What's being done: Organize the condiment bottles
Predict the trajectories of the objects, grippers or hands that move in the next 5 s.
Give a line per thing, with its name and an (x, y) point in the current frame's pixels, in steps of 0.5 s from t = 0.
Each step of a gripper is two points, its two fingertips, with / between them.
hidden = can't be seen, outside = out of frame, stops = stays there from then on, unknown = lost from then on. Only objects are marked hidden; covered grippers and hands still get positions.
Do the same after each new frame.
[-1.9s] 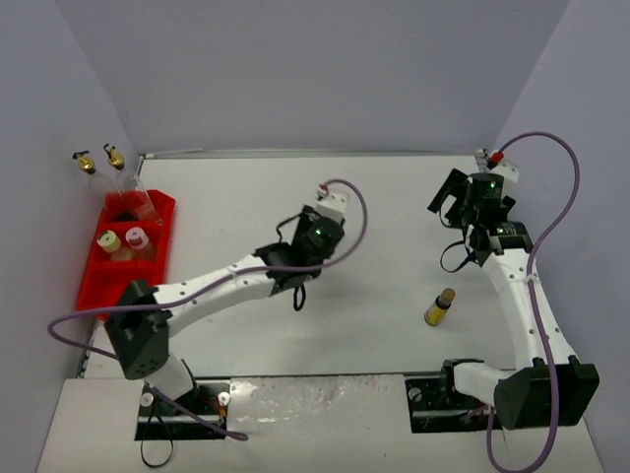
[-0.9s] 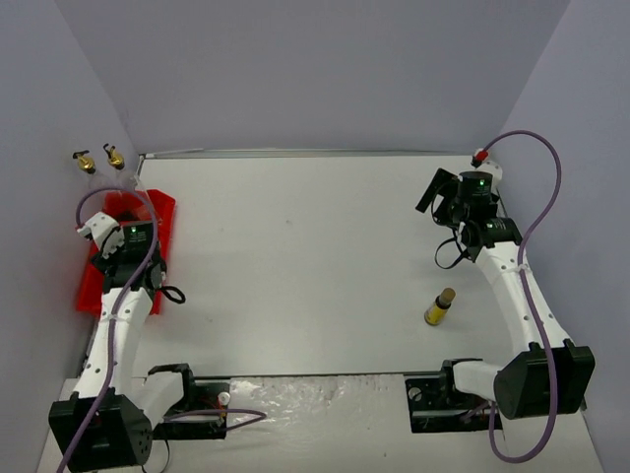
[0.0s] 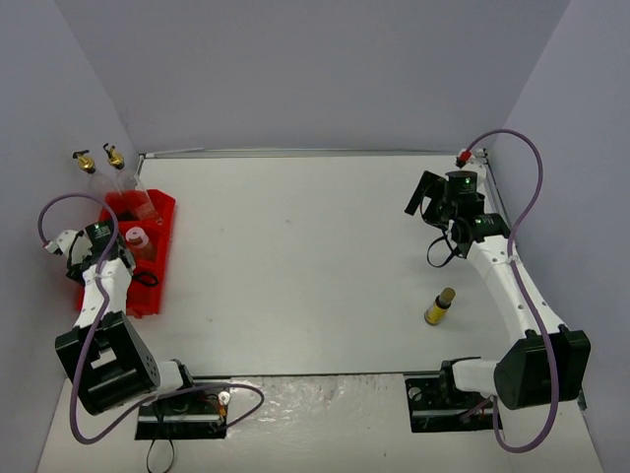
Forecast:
robot's left gripper: (97, 292)/(105, 280) (79, 274)/(87, 262) (83, 279)/(90, 267) (91, 288)/(98, 276) (82, 298)/(98, 270) (91, 290)/(108, 261) (236, 233)/(269, 229) (349, 253)/(375, 270) (414, 273)/(430, 299) (423, 281)/(436, 307) (436, 292)/(448, 318)
robot's right gripper: (411, 205)/(445, 219) (404, 207)/(438, 220) (402, 207)/(436, 218) (401, 206)/(435, 218) (401, 205)/(435, 216) (401, 204)/(435, 216) (413, 203)/(447, 218) (444, 202)/(478, 222) (465, 204)/(498, 228) (475, 207)/(508, 234) (476, 211)/(510, 237)

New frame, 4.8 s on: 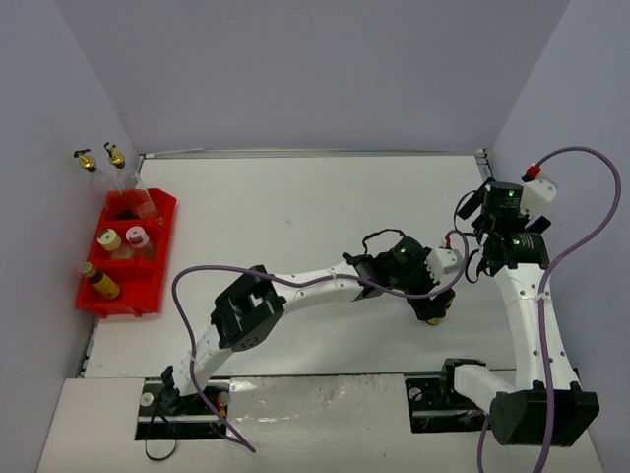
robot's left gripper: (431, 289)/(444, 315) (438, 301)/(448, 323) (435, 304)/(441, 315) (360, 269)/(370, 279) (227, 213)/(243, 210) (158, 266)/(170, 256) (128, 294)/(136, 281) (111, 292)/(118, 279) (108, 289)/(115, 276) (119, 291)/(125, 278) (110, 298)/(125, 271)
robot's right gripper: (476, 210)/(509, 237) (477, 213)/(512, 240) (478, 211)/(512, 237) (472, 197)/(506, 222) (454, 207)/(487, 230) (430, 207)/(464, 226) (427, 210)/(462, 228) stops

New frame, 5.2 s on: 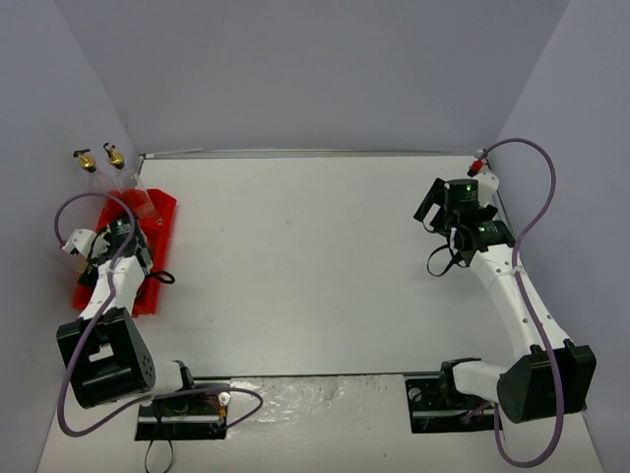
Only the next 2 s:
robot's left gripper: (107, 293)/(121, 266) (118, 285)/(136, 257) (176, 232)/(208, 216) (225, 187)/(264, 189) (243, 186)/(280, 193)
robot's right gripper: (424, 212)/(458, 230) (423, 211)/(457, 229) (423, 210)/(458, 228) (394, 186)/(431, 197) (377, 184)/(416, 190)

